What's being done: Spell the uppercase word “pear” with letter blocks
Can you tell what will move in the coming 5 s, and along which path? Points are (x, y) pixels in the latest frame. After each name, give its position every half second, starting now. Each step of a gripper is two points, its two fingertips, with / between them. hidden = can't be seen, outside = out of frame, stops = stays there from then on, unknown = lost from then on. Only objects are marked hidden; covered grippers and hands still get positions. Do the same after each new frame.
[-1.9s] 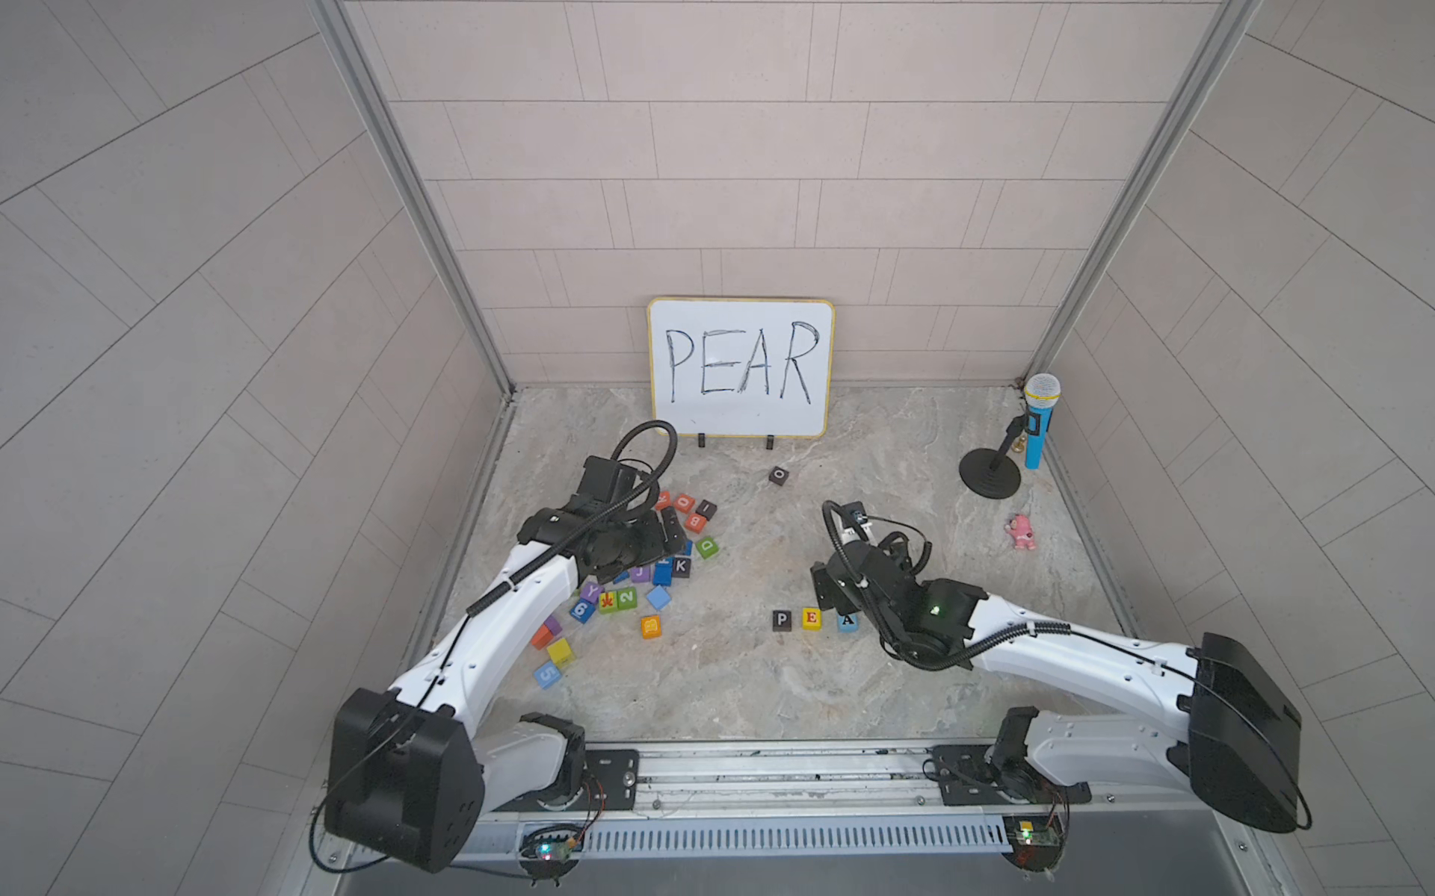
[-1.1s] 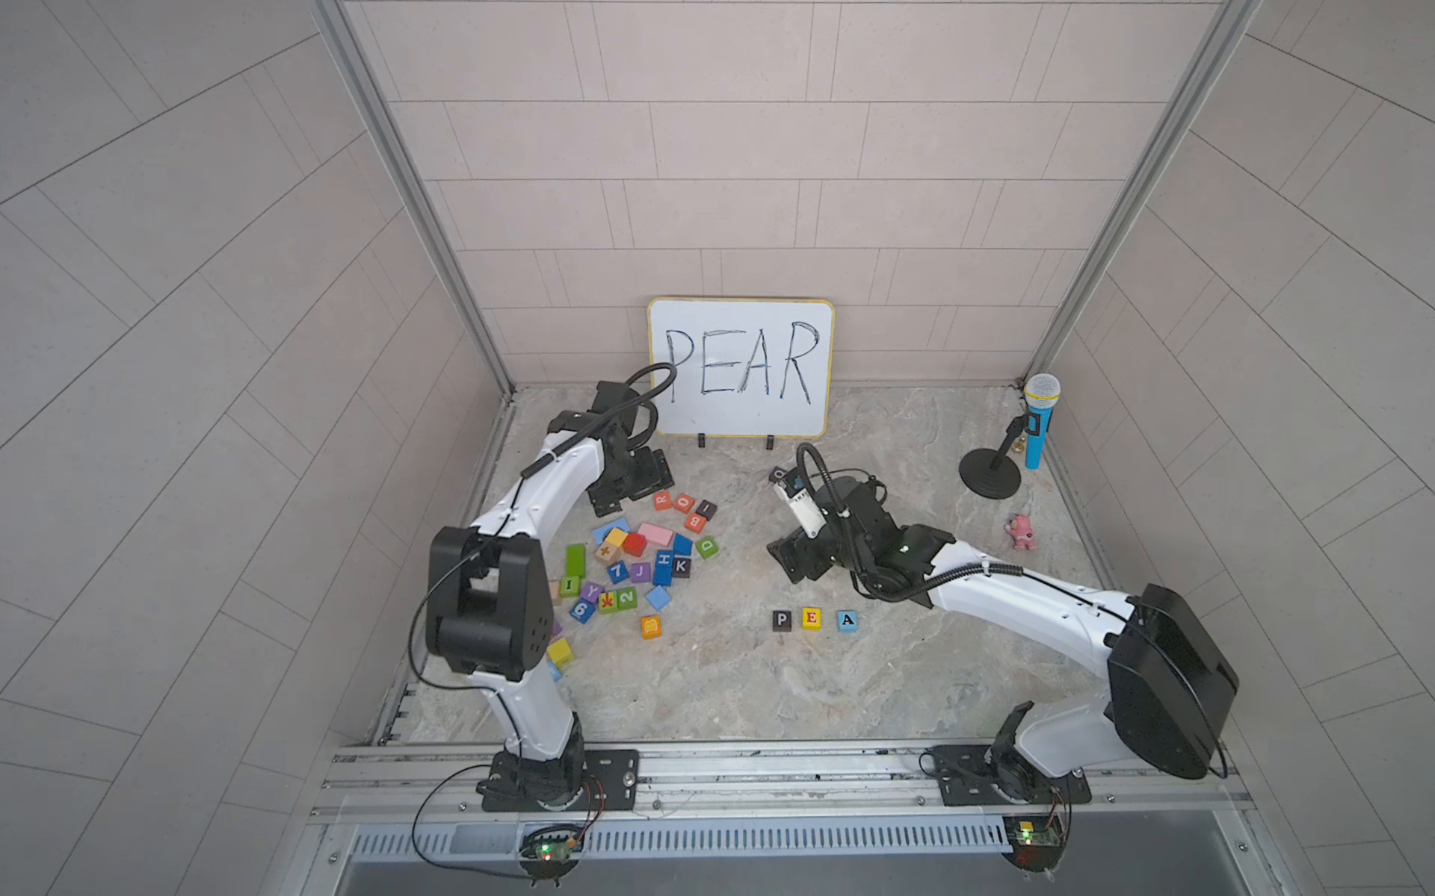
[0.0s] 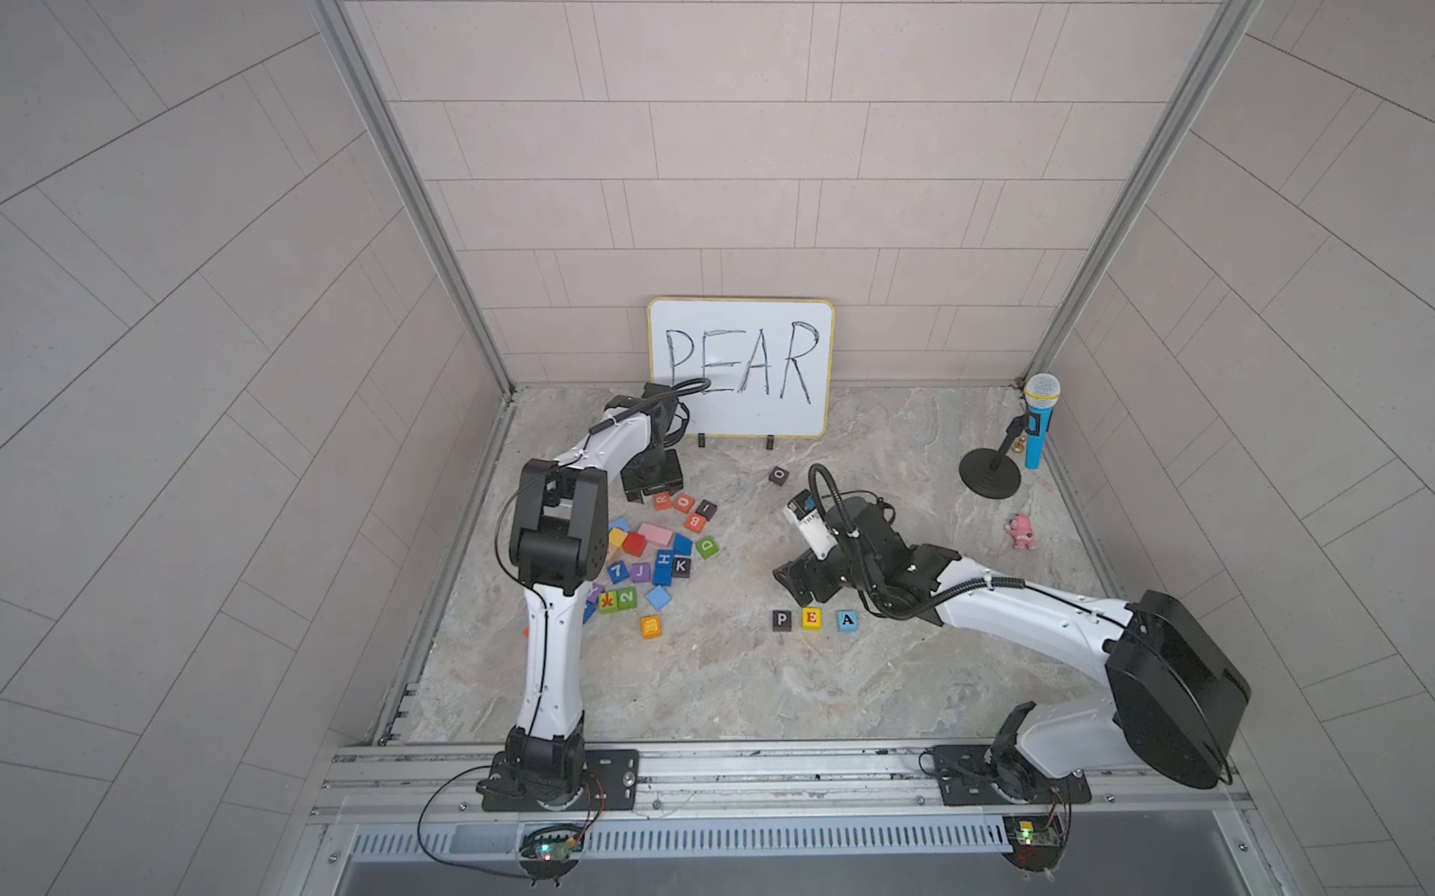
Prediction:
red-orange R letter block: (661, 500) (661, 500) (661, 500) (663, 478) (723, 492) (765, 526) (789, 542) (799, 551) (800, 553) hidden hidden
left gripper: (641, 504)/(677, 493) (649, 502)/(673, 495) (652, 502)/(671, 495) (654, 480)/(672, 474) (714, 491)/(732, 493) (756, 522)/(773, 530) (780, 536)/(798, 547) (792, 545)/(808, 556) (790, 545)/(813, 561) (762, 538)/(803, 564) (750, 546)/(768, 535)
right gripper: (800, 603)/(778, 573) (802, 604)/(778, 575) (803, 605)/(780, 576) (821, 614)/(798, 581) (856, 639)/(835, 602) (876, 654)/(859, 616) (882, 658)/(867, 616) (889, 655)/(873, 612) (892, 656)/(876, 613) (872, 634)/(859, 594) (832, 596)/(817, 561)

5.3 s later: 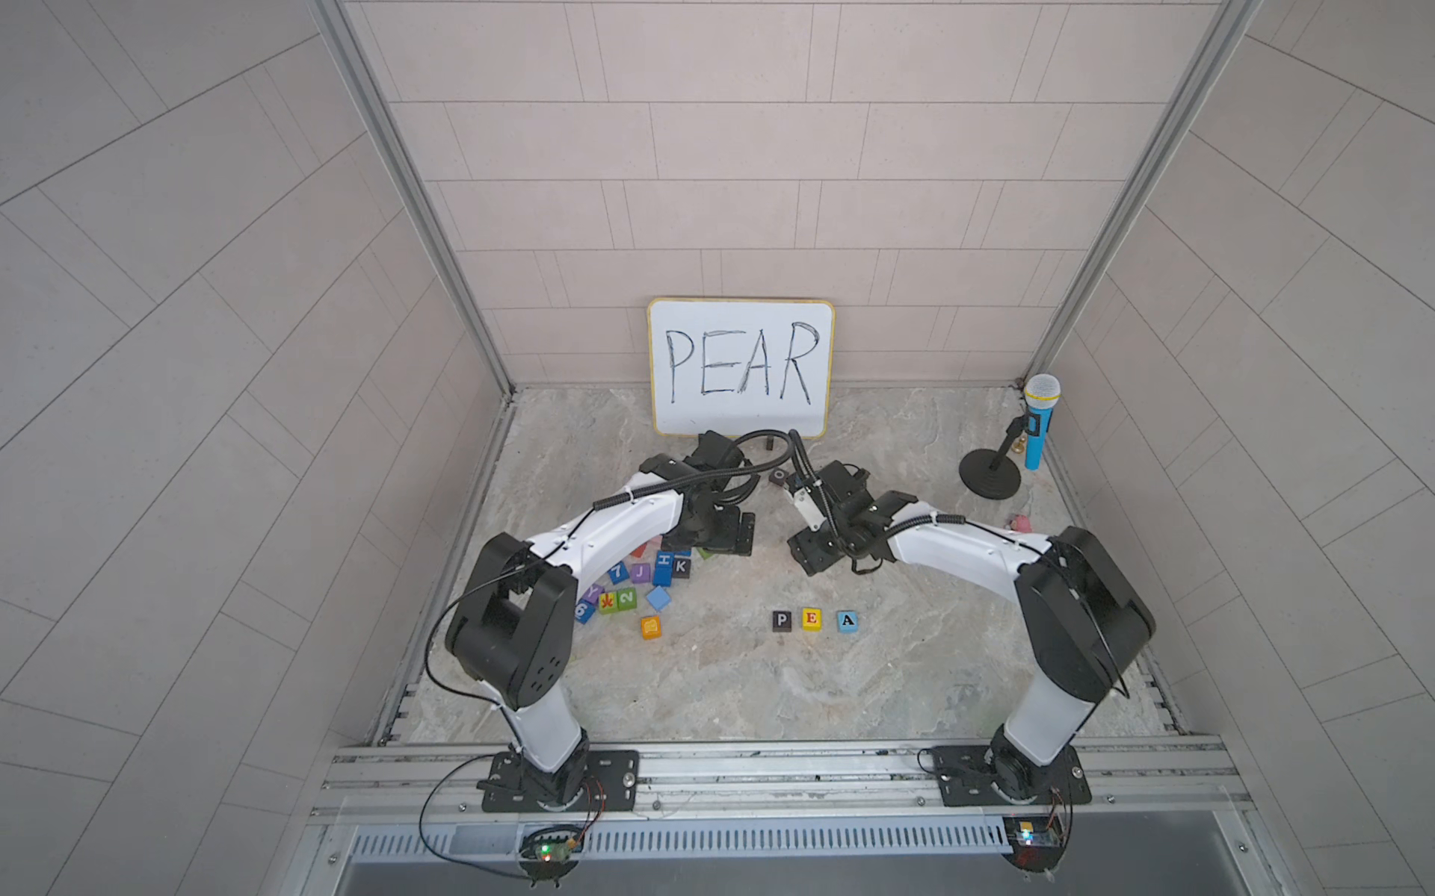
left gripper: (742, 551)/(747, 517) (742, 550)/(744, 514) (742, 548)/(744, 512) (741, 547)/(743, 511) (733, 562)/(734, 525) (734, 581)/(733, 543) (745, 594)/(742, 556) (749, 591)/(746, 553) stops
right gripper: (807, 573)/(792, 542) (804, 569)/(787, 544) (804, 563)/(792, 544) (809, 560)/(798, 544) (829, 573)/(819, 556) (860, 595)/(852, 577) (889, 623)/(884, 605) stops

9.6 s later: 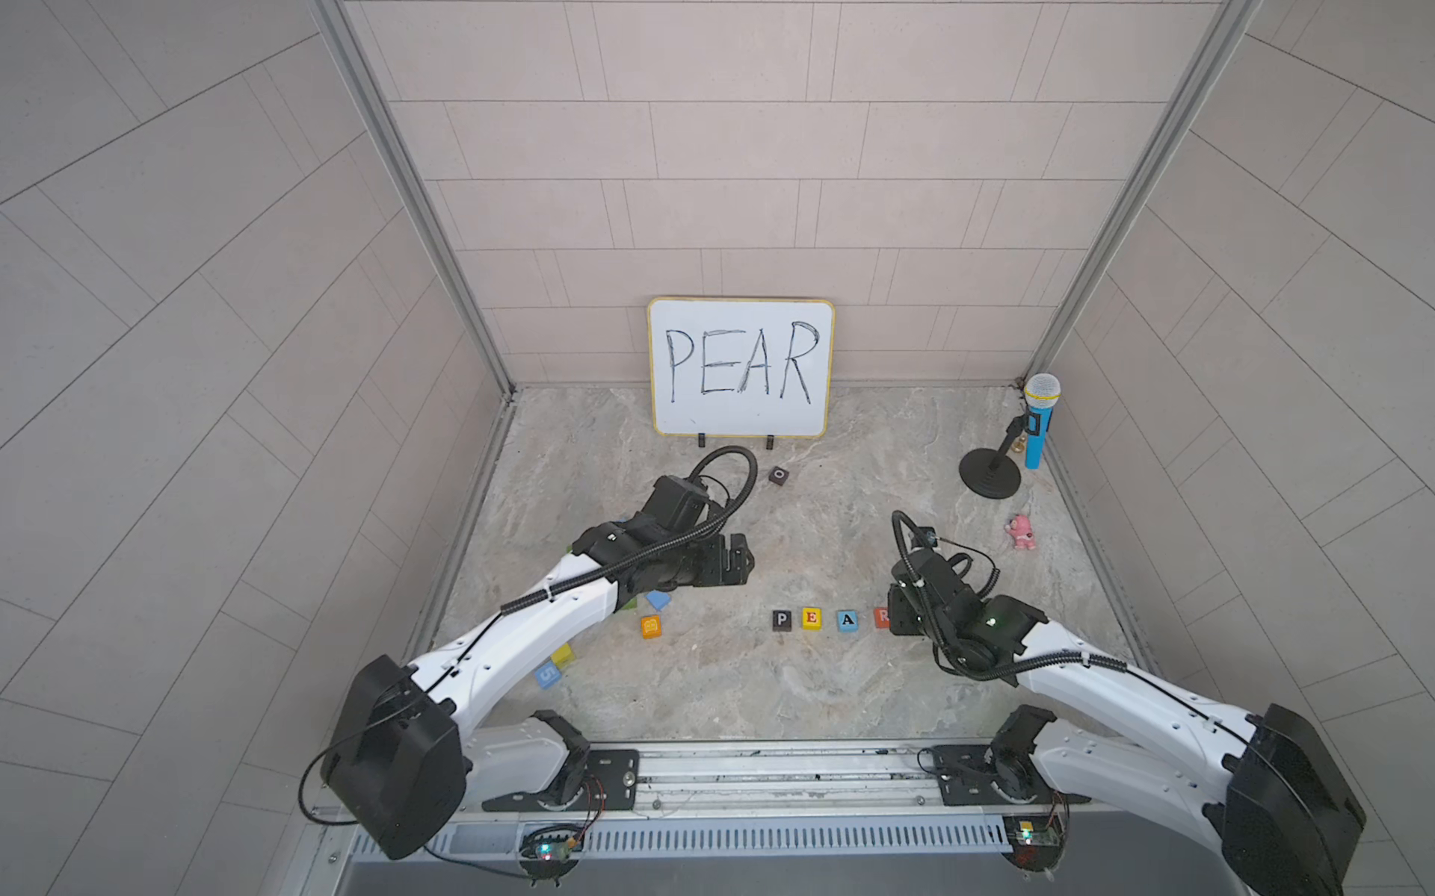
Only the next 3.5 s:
left gripper: (744, 580)/(742, 540) (742, 580)/(740, 540) (738, 580)/(738, 540) (718, 568)/(718, 528) (688, 563)/(691, 523) (653, 556)/(651, 521) (630, 546)/(626, 513) (625, 540)/(622, 506)
right gripper: (897, 629)/(895, 594) (901, 625)/(899, 587) (904, 616)/(899, 578) (916, 606)/(905, 568) (911, 584)/(900, 550) (915, 559)/(912, 523) (918, 544)/(918, 508) (919, 542)/(919, 506)

